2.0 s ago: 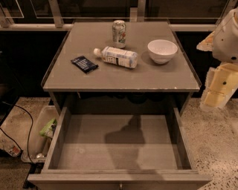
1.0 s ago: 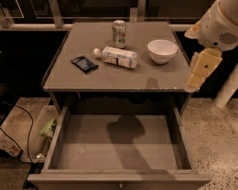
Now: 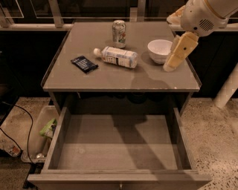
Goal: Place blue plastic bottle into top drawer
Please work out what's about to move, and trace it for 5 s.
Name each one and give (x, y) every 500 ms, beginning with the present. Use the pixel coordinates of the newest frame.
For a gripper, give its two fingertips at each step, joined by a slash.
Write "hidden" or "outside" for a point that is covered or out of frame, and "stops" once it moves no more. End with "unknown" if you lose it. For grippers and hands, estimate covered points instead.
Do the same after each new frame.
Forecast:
robot gripper: (167, 69)/(168, 20) (155, 68)/(154, 23) (144, 69)/(144, 28) (134, 70)/(134, 35) (127, 70)/(130, 39) (121, 69)/(128, 42) (118, 69)/(127, 43) (118, 66)/(125, 47) (119, 63)/(123, 50) (121, 64)/(125, 50) (124, 66)/(128, 52)

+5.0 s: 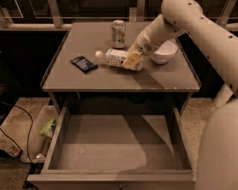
clear plastic bottle with blue-white label: (120, 59) (126, 63) (135, 69) (143, 92) (139, 100) (132, 117) (123, 123) (121, 120) (121, 121) (122, 127) (123, 129)
robot gripper: (124, 66)/(128, 52) (131, 71)/(134, 54) (141, 78)/(144, 59) (149, 102)/(152, 82) (146, 110)/(148, 91) (139, 128)/(141, 108) (128, 134)/(132, 115) (125, 131)/(129, 113) (126, 131)/(128, 114) (128, 136)/(129, 118) (128, 138)/(130, 120)

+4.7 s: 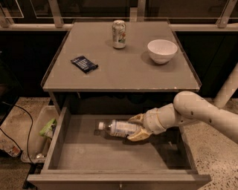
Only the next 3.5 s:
clear plastic bottle with blue-white label: (122, 129) (123, 129) (123, 128) (125, 128) (126, 128) (126, 128) (126, 130) (125, 132)
robot gripper: (129, 138)/(129, 120) (128, 138)/(130, 120) (128, 138)/(131, 121) (130, 138)/(133, 122) (130, 138)/(134, 122) (130, 138)/(134, 122) (129, 141)/(133, 122) (129, 143)/(133, 122)

